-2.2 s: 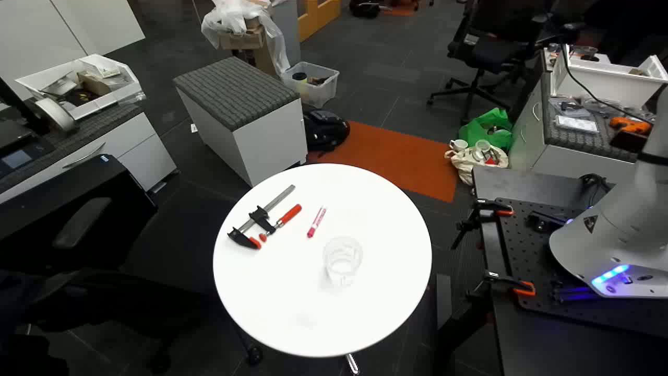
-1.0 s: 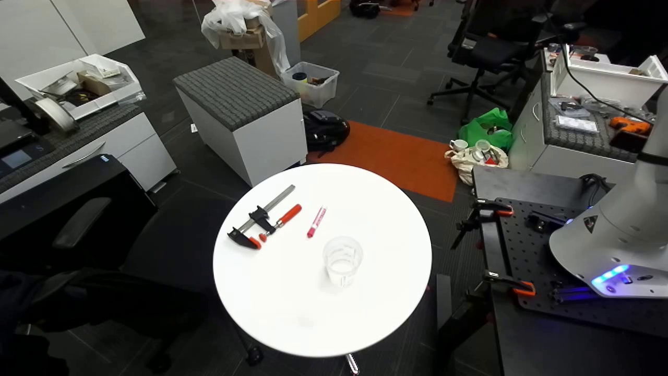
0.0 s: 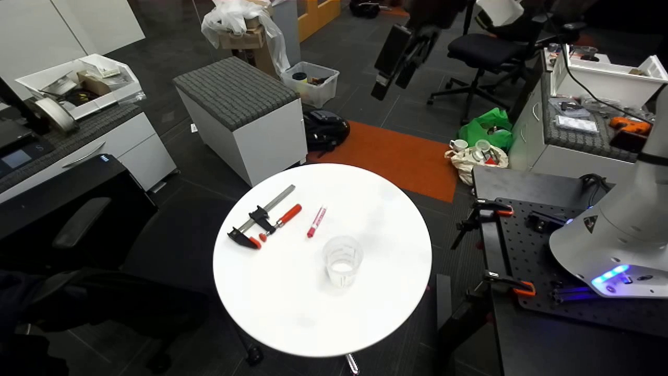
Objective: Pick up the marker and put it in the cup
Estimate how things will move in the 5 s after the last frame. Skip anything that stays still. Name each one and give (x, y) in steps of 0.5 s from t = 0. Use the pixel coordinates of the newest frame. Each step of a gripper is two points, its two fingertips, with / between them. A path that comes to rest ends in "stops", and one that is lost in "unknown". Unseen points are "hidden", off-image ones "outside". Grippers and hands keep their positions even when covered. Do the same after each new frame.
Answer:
gripper: (398, 86)/(377, 96) (380, 102)/(344, 103) (364, 116)/(323, 106) (352, 132)/(312, 118) (343, 143)/(306, 131) (336, 161)/(300, 151) (333, 162)/(298, 153) (335, 164)/(300, 154) (333, 174)/(300, 163) (327, 183)/(296, 172) (329, 194)/(299, 184)

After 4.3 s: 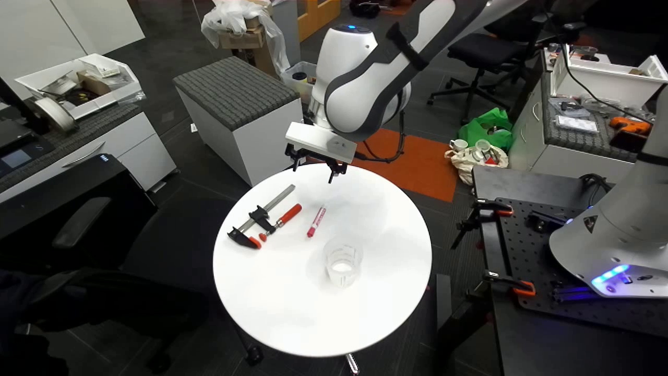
gripper: (329, 180)/(297, 169) (327, 190)/(297, 180) (331, 203)/(301, 194) (337, 211)/(308, 201) (332, 207)/(305, 197) (331, 210)/(303, 201) (331, 212)/(304, 204) (333, 215)/(306, 207) (332, 217)/(305, 209) stops

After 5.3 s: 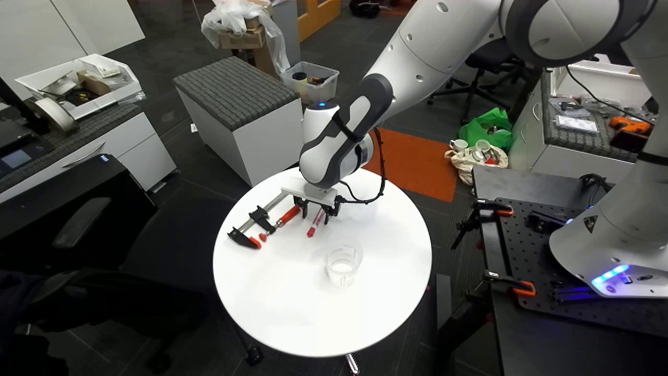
red marker: (316, 222) (313, 221) (310, 219) (309, 209) (312, 199) (325, 197) (340, 196) (344, 197) (341, 202) (338, 212) (337, 223)
gripper: (326, 221)/(306, 215) (317, 219)/(311, 217) (315, 219)/(309, 217) (312, 206)/(306, 204) (314, 197)/(307, 195) (328, 193)/(322, 192) (343, 194)/(336, 193) (347, 193)/(340, 193) (343, 195)/(335, 195) (340, 203)/(332, 204) (338, 214)/(330, 215)

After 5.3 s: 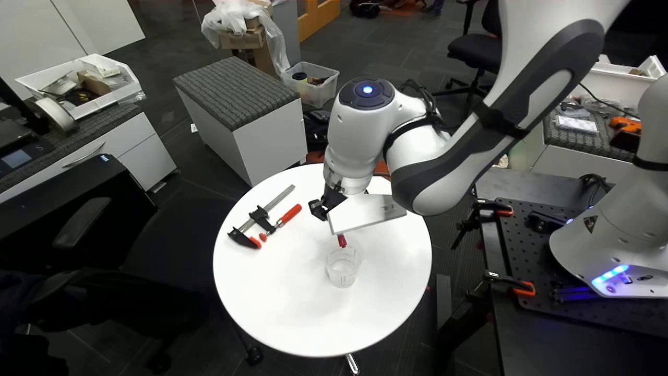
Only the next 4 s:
red marker: (338, 231) (339, 237) (340, 242) (340, 246) (341, 252) (340, 255) (341, 256) (345, 257) (348, 259)
gripper: (338, 220)/(330, 222) (339, 229)/(332, 231) (338, 235)/(331, 238) (337, 236)/(330, 239) (337, 239)/(330, 243) (340, 243)/(331, 247) (349, 237)/(324, 249) (349, 229)/(315, 242) (339, 206)/(303, 210)

